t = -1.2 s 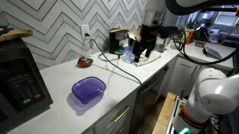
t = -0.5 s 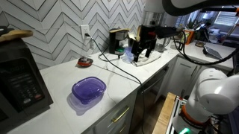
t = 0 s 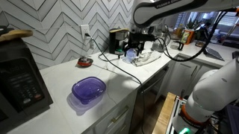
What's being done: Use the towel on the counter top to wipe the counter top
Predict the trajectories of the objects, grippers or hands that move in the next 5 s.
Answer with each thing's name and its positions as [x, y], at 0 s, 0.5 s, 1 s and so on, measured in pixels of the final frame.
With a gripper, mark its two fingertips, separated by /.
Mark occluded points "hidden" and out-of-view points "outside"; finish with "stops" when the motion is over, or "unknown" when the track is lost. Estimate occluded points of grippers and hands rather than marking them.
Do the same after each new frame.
white patterned towel: [146, 59] [146, 59] [146, 59] [146, 59] [146, 59] [146, 59] [146, 59] [146, 59] [146, 60] [147, 63] [141, 64]
gripper: [137, 56]/[126, 56] [138, 55]/[128, 55] [142, 57]/[132, 57] [143, 57]/[133, 56] [149, 54]/[141, 54] [150, 56]/[142, 55] [150, 56]/[142, 54] [148, 59]/[143, 58] [151, 59]/[149, 59] [153, 60]/[152, 60] [146, 62]/[144, 62]

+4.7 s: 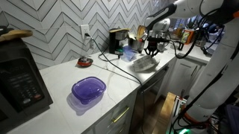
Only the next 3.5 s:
white patterned towel: [146, 64] [137, 64] [142, 62] [142, 63] [140, 66] [142, 64] [146, 64] [145, 64]
gripper: [151, 60]/[150, 60] [141, 62]/[139, 62] [144, 62]/[143, 61] [147, 63]/[145, 63] [145, 65]/[144, 65] [148, 62]/[146, 61] [150, 63]/[149, 63] [151, 62]/[147, 62]

